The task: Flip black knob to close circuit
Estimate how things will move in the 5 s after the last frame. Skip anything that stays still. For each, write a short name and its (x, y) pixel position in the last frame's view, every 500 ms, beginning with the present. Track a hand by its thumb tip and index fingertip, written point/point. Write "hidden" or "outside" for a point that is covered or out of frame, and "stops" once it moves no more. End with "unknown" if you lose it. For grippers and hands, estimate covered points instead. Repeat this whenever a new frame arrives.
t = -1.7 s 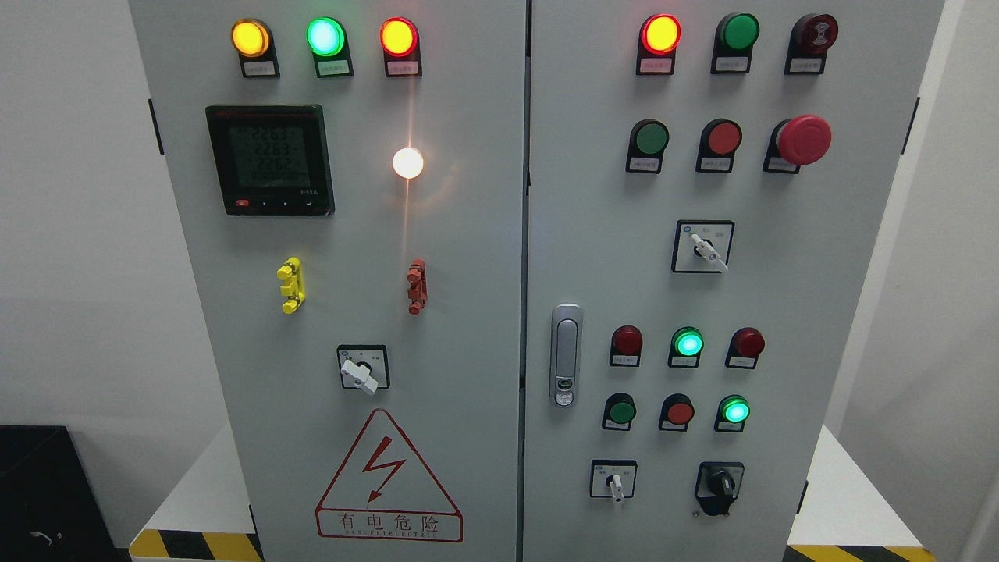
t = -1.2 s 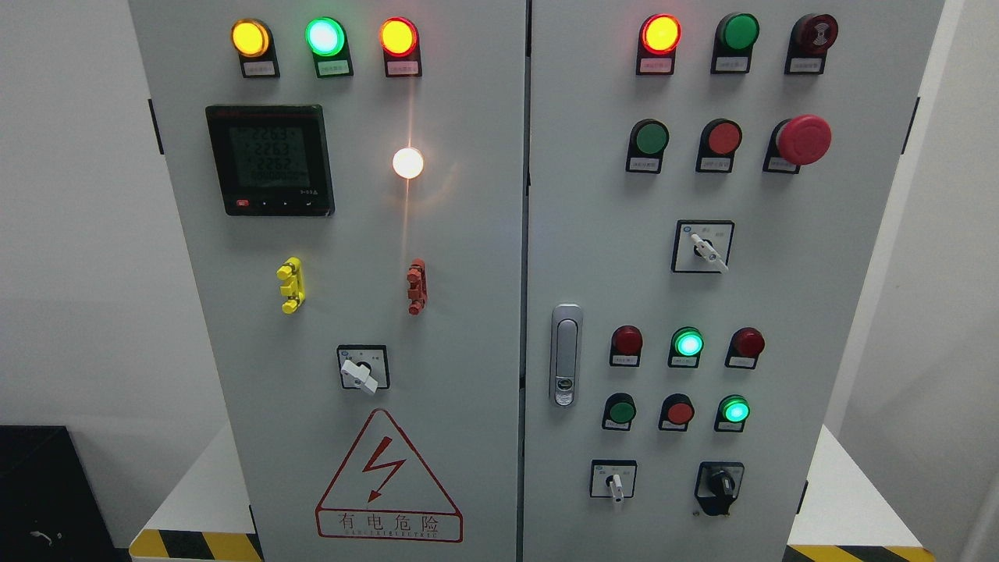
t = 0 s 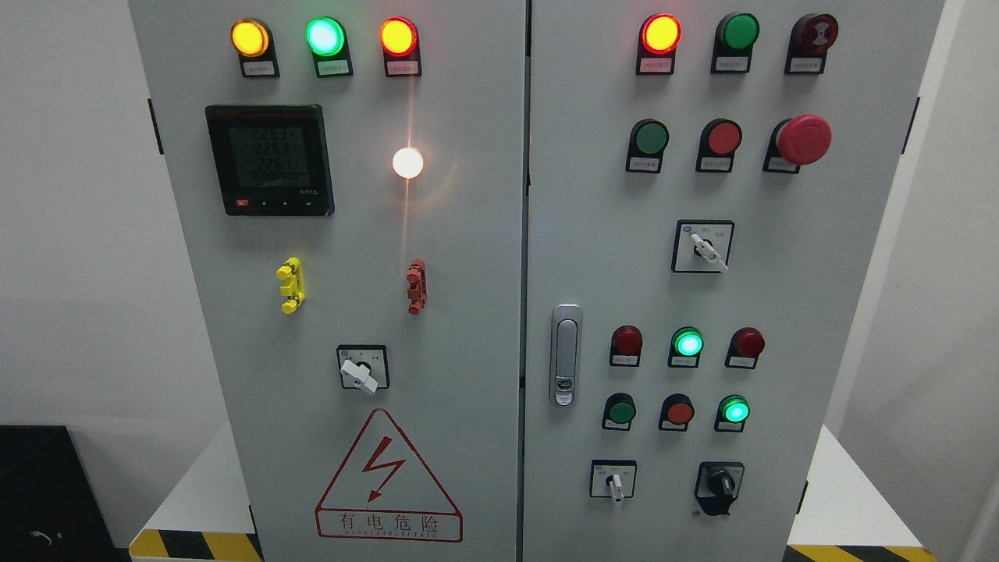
right robot hand: outside outside outside outside outside outside (688, 550)/(752, 543) (687, 531)/(751, 525) (686, 512)/(750, 505) (693, 509)/(757, 502) (699, 506)/(764, 499)

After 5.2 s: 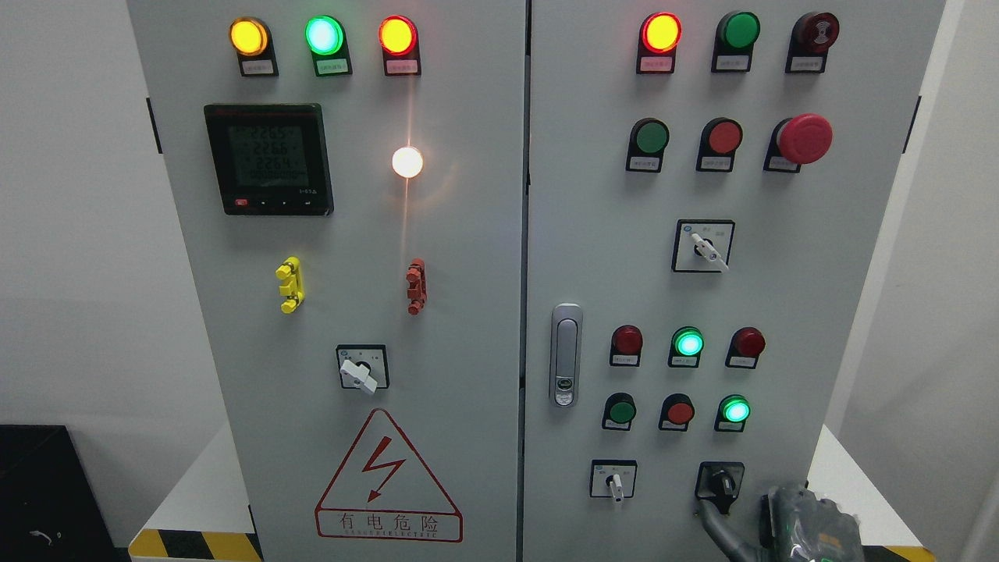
right robot hand: (702, 504)/(766, 498) (707, 505)/(771, 499) (711, 505)/(776, 499) (716, 506)/(780, 499) (723, 508)/(784, 497) (725, 509)/(786, 496) (727, 507)/(788, 493) (727, 507)/(790, 493) (717, 503)/(782, 496) (713, 516)/(776, 508) (707, 537)/(767, 530)

